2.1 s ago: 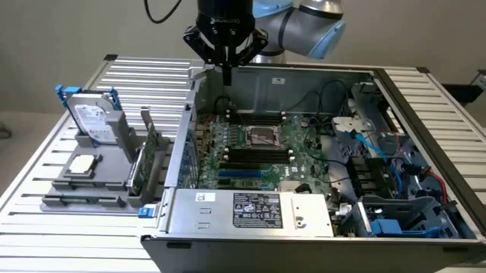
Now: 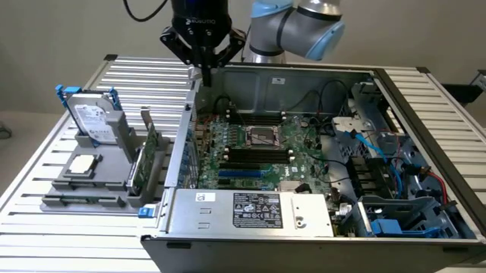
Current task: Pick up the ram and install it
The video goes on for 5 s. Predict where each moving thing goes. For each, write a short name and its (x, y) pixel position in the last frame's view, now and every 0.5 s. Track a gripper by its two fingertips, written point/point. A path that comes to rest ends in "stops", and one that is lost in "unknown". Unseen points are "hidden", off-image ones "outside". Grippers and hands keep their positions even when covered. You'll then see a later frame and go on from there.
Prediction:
gripper: (209, 82)/(209, 82) (196, 84)/(196, 84) (183, 86)/(183, 86) (170, 89)/(170, 89) (158, 93)/(157, 93) (145, 97)/(144, 97) (134, 102)/(133, 102) (123, 108)/(123, 108) (113, 115)/(113, 115) (103, 122)/(103, 122) (93, 129)/(93, 129)

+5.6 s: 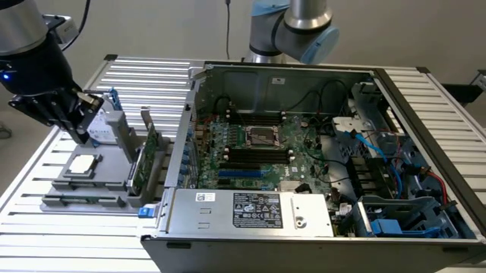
gripper: (82, 140)/(82, 140) (77, 149)/(77, 149) (74, 154)/(74, 154) (69, 156)/(68, 156) (66, 156)/(66, 156) stops

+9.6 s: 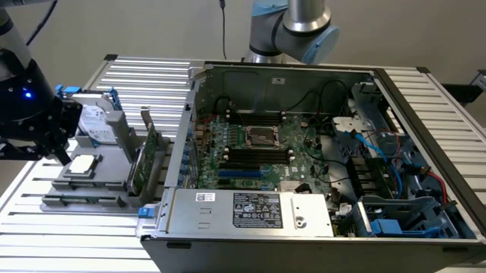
gripper: (62, 163)/(61, 163) (62, 164)/(61, 164) (62, 164)/(62, 164) (64, 165)/(63, 165) (66, 165)/(66, 166) (66, 165)/(66, 166) (66, 165)/(66, 166) (68, 163)/(63, 170) (69, 166)/(62, 175) (68, 169)/(62, 179) (69, 172)/(63, 182)

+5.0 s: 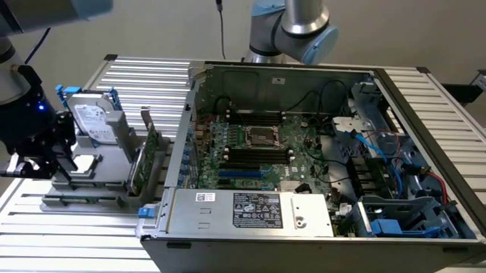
gripper: (69, 172)/(63, 182) (71, 175)/(65, 185) (73, 178)/(67, 188) (75, 181)/(70, 191) (77, 185)/(71, 195) (78, 188)/(73, 198) (80, 191)/(76, 200) (82, 193)/(78, 203) (84, 196)/(80, 205) (86, 197)/(82, 207) (87, 197)/(84, 207)

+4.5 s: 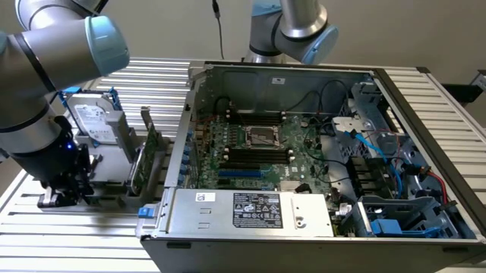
green RAM stick: (84, 200) (84, 200) (83, 200) (83, 199) (83, 199) (83, 198) (83, 197) (78, 190) (74, 183) (78, 176) (80, 171)
gripper: (86, 197)/(82, 207) (87, 197)/(84, 207) (88, 197)/(84, 207) (87, 199)/(85, 205) (87, 201)/(86, 203) (87, 201)/(86, 203) (84, 198)/(84, 200) (79, 192)/(79, 194) (76, 185)/(75, 187) (77, 178)/(76, 180) (82, 170)/(81, 172)

